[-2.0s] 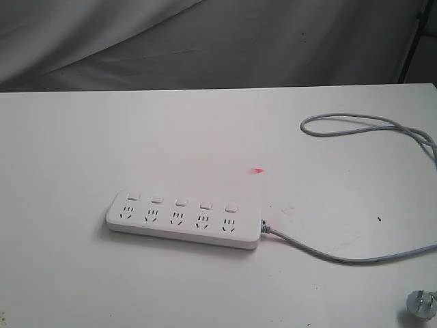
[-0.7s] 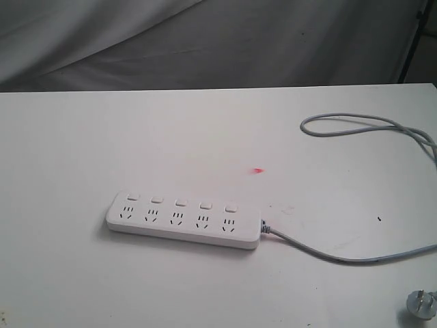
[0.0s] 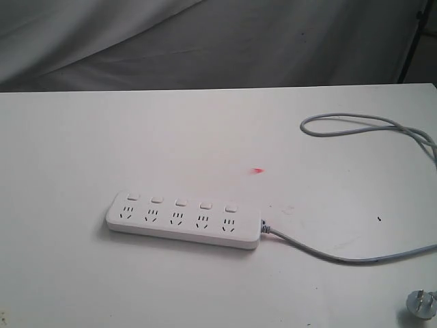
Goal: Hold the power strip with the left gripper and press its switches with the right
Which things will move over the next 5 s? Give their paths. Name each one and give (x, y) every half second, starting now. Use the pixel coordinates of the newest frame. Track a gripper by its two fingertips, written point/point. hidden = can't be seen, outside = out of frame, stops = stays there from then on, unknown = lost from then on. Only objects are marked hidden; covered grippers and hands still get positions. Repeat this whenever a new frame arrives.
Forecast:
left gripper: outside (1, 131)/(2, 128) (59, 162)/(60, 157) (73, 191)/(74, 185) (79, 192)/(81, 178) (84, 200)/(85, 167) (90, 207)/(94, 164) (99, 213)/(106, 168) (107, 220)/(117, 172) (111, 225)/(122, 178) (115, 231)/(127, 184)

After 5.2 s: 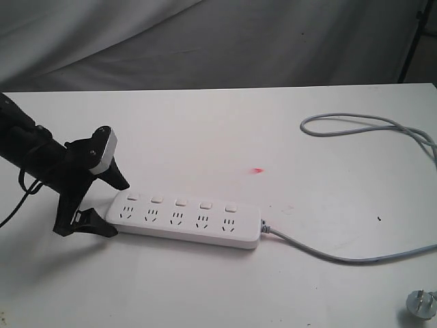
right gripper: outside outside outside outside outside outside outside outside outside (219, 211)/(222, 204) (177, 202)/(179, 196)

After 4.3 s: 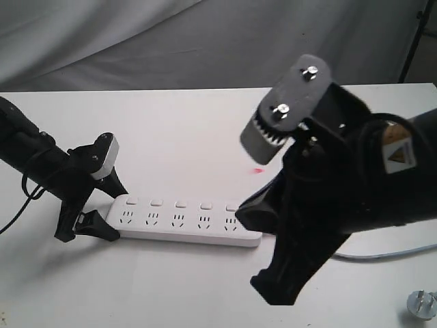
right gripper: (236, 215)/(240, 208) (194, 206)/(196, 200) (151, 196)/(153, 191) (117, 183)/(118, 180) (122, 188)/(123, 185) (121, 191)/(122, 187) (119, 193)/(120, 189) (120, 195)/(122, 192) stops

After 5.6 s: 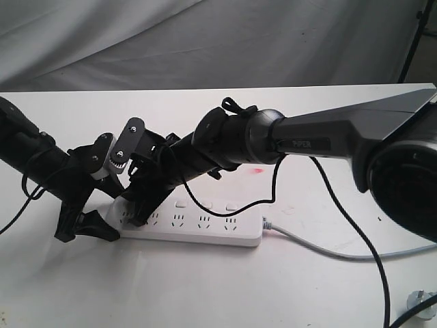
right gripper: (122, 196)/(123, 193) (131, 195)/(133, 192) (141, 195)/(142, 191) (148, 195)/(150, 191) (147, 197)/(149, 193) (146, 197)/(148, 194) (146, 197)/(148, 194) (146, 198)/(148, 194) (145, 195)/(148, 192) (142, 181)/(144, 178) (172, 184)/(174, 181)

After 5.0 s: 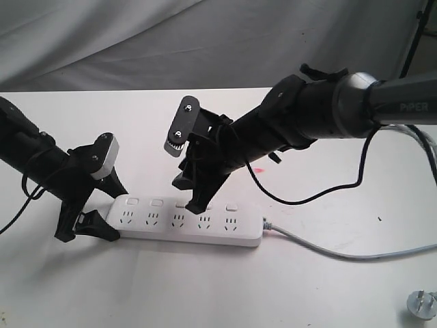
right gripper: (172, 184)/(174, 181) (174, 196)/(176, 192) (173, 198)/(175, 195) (173, 199)/(175, 195) (171, 194)/(173, 191) (169, 186)/(171, 183) (174, 183)/(177, 180) (192, 189)/(194, 186) (197, 195)/(199, 192) (198, 199)/(200, 196) (198, 200)/(200, 196)

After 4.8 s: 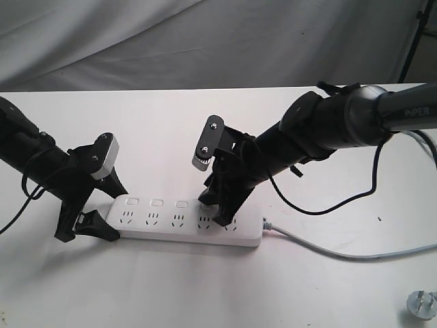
right gripper: (198, 200)/(200, 196) (197, 200)/(199, 197) (195, 185)/(197, 182) (207, 177)/(209, 174) (220, 190)/(222, 186) (225, 199)/(228, 195) (225, 202)/(227, 198) (224, 202)/(226, 199) (226, 186)/(228, 183) (228, 166)/(230, 162) (240, 137)/(242, 133)

